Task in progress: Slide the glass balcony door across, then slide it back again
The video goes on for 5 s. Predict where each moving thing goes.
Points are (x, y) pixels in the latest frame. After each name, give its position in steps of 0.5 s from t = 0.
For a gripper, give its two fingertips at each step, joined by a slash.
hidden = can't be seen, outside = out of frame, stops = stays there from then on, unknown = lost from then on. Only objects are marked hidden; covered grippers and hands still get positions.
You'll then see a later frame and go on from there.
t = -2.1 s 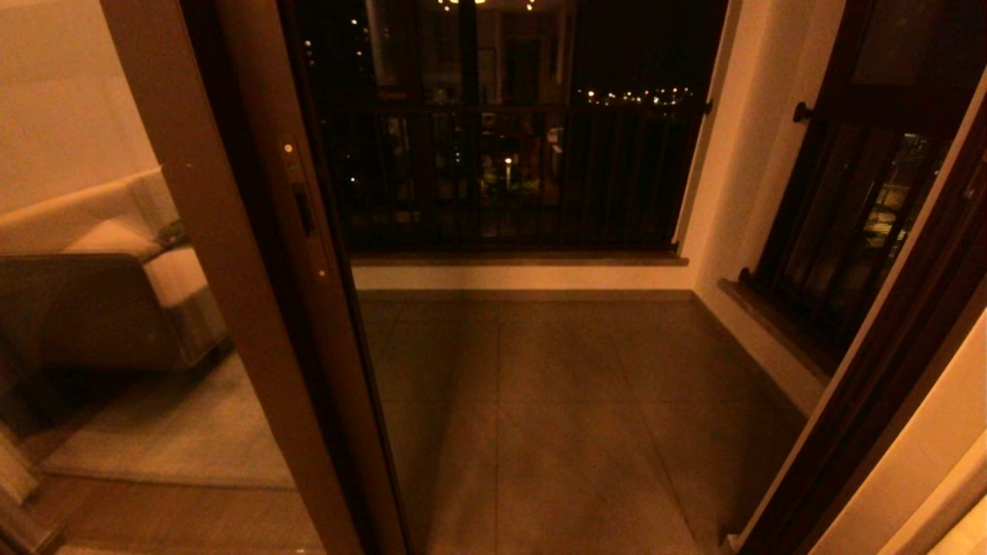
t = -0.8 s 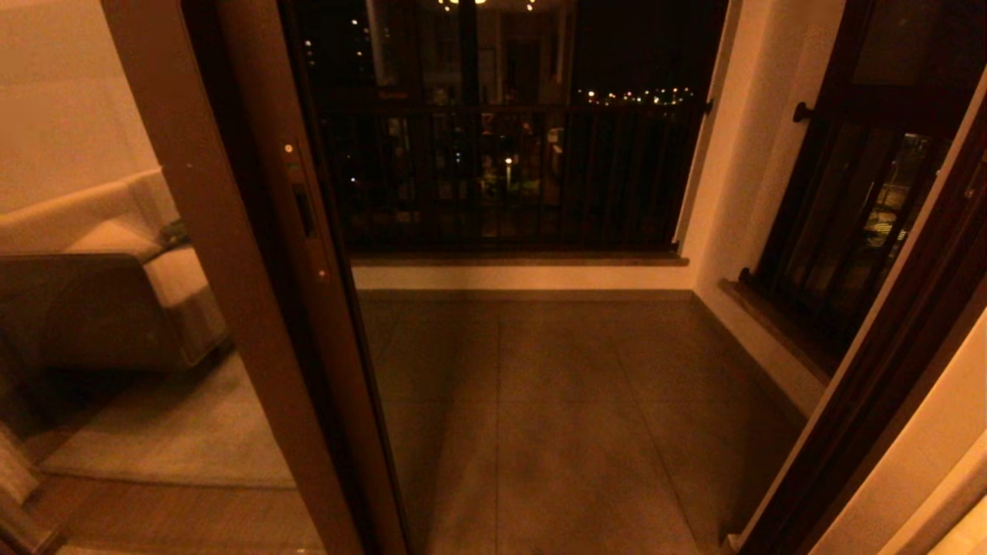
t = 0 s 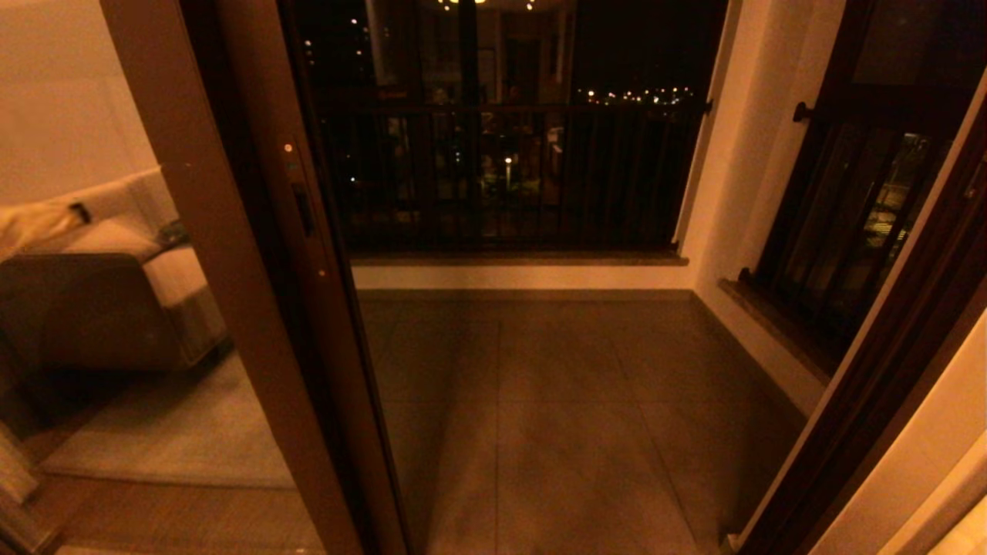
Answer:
sliding glass door: (185, 274) (185, 274) (185, 274) (185, 274) (185, 274) (185, 274) (185, 274) (186, 274) (188, 274) (194, 274) (207, 274)
robot's left gripper: (71, 186)/(73, 187) (293, 165)/(299, 165) (327, 194)/(376, 195) (316, 202)/(382, 202) (305, 202)/(376, 203) (311, 199)/(383, 200) (315, 198)/(387, 199) (322, 200)/(394, 201) (341, 198)/(413, 201) (355, 198)/(427, 202) (376, 194)/(448, 199)

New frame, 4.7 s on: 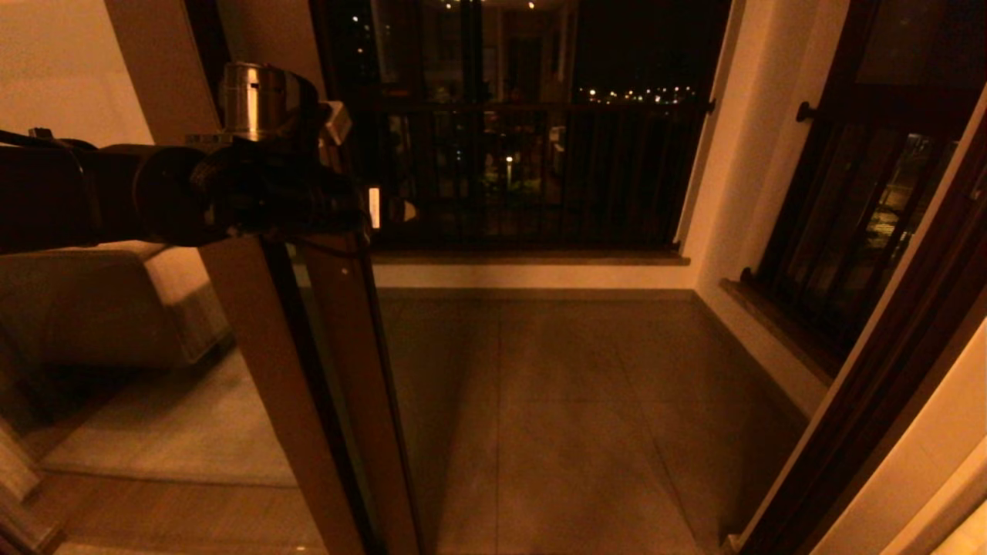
sliding glass door: (199, 274) (214, 273) (225, 273) (230, 273) (239, 272) (248, 272) (258, 271) (265, 271) (273, 271) (282, 270) (290, 270)
robot's left gripper: (364, 195)/(436, 198) (382, 193)/(454, 198) (402, 197)/(473, 205) (422, 194)/(491, 202) (437, 196)/(506, 206) (454, 203)/(523, 215) (468, 205)/(538, 217) (489, 207)/(561, 222) (506, 210)/(579, 227) (520, 207)/(595, 224) (534, 209)/(610, 227)

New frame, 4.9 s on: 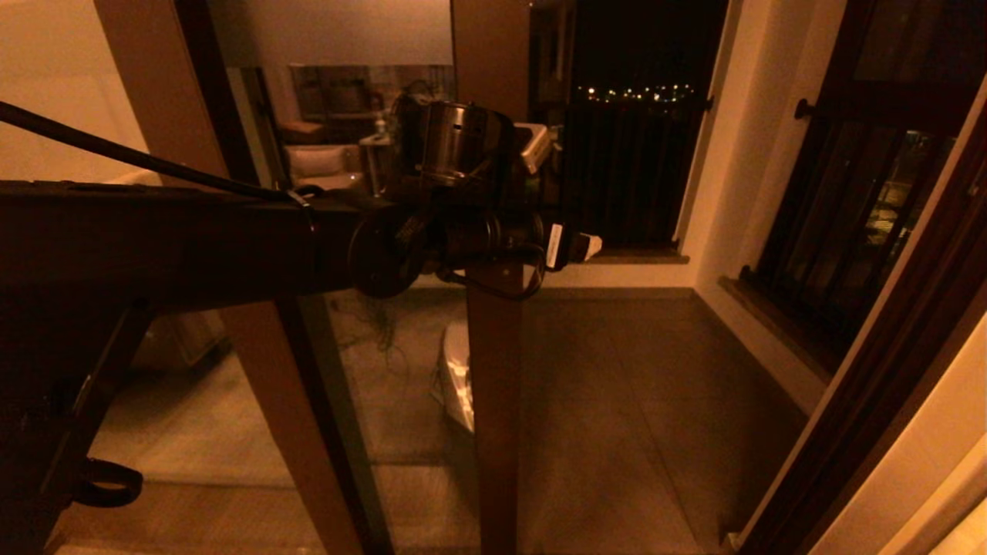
sliding glass door: (290, 270) (290, 270) (290, 270) (290, 270) (290, 270) (290, 270) (290, 270) (292, 271) (297, 271) (309, 270) (317, 268)
robot's left gripper: (533, 210)/(610, 229) (547, 209)/(624, 228) (553, 201)/(610, 214) (517, 181)/(519, 181) (510, 181)/(512, 181) (515, 186)/(517, 187) (518, 197)/(520, 198) (519, 203)/(521, 204) (534, 206)/(536, 207) (555, 206)/(558, 206) (571, 209)/(573, 210)

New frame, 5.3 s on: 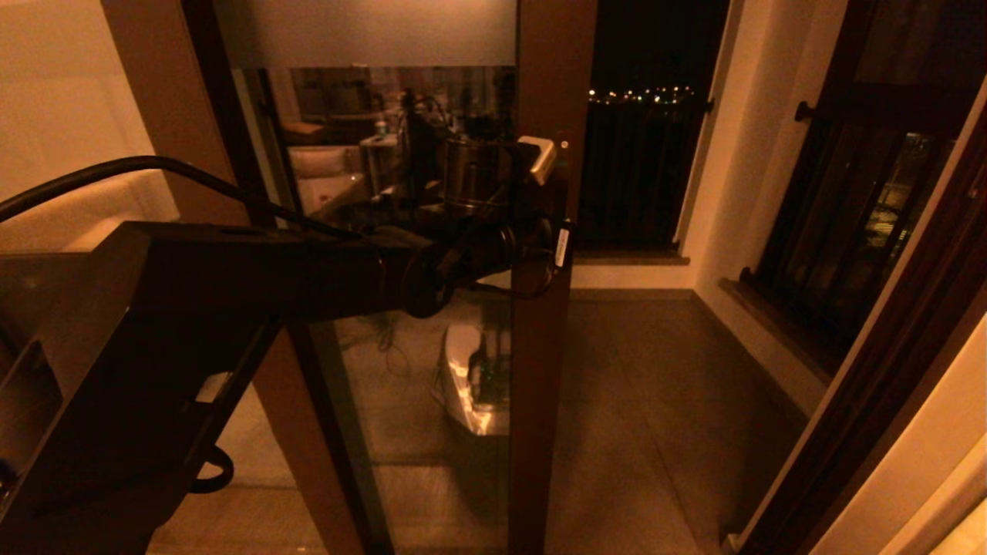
sliding glass door: (321, 268) (327, 268) (334, 267) (342, 267) stops
robot's left gripper: (577, 214)/(579, 215) (595, 222)/(597, 223) (612, 235)/(614, 235) (598, 192)/(601, 193) (480, 156)/(483, 156) (20, 215)/(25, 215) outside outside outside outside outside

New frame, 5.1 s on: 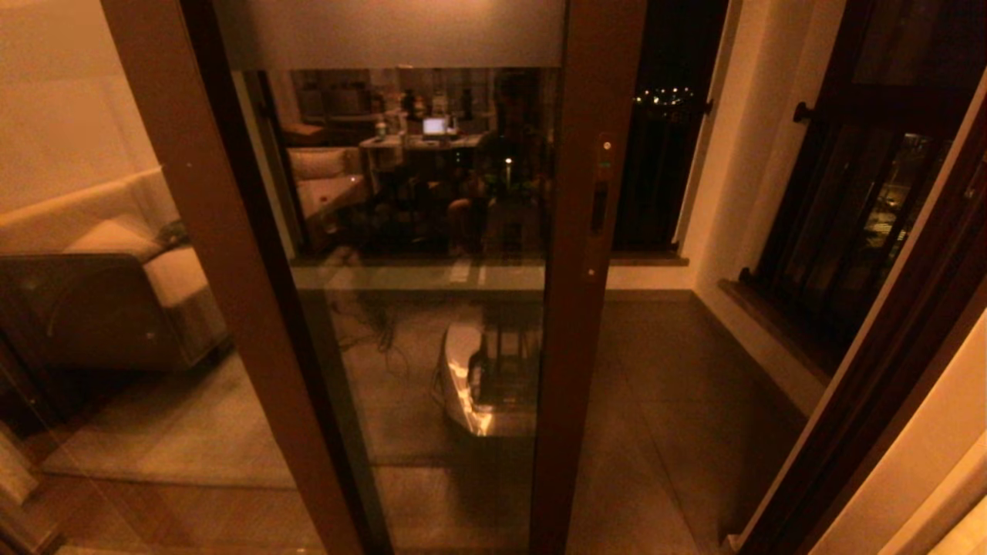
robot's right gripper: outside outside (942, 271)/(944, 271) (685, 222)/(688, 222) (624, 216)/(626, 216) (618, 203)/(620, 203) (609, 202)/(611, 202) (604, 198)/(607, 198) (619, 200)/(621, 200) (627, 202)/(629, 202) (636, 201)/(639, 201)

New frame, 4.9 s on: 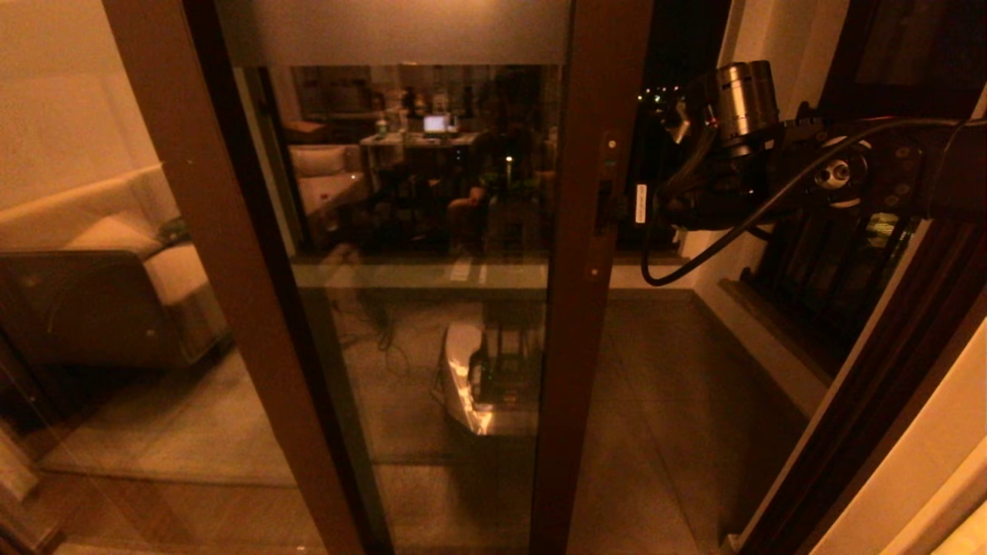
sliding glass door: (347, 267) (349, 267) (354, 267) (365, 266) (378, 265) (389, 264) (400, 263) (411, 262) (423, 262) (434, 261) (448, 261)
robot's right gripper: (635, 201)/(637, 201) (642, 200)/(644, 200) (653, 199)/(655, 199) (666, 200)/(668, 200) (689, 199)/(691, 199) (711, 199)/(713, 199) (720, 205)/(722, 205) (739, 208)/(742, 208) (757, 210)/(760, 210) (774, 216)/(777, 216) (793, 216)/(796, 216)

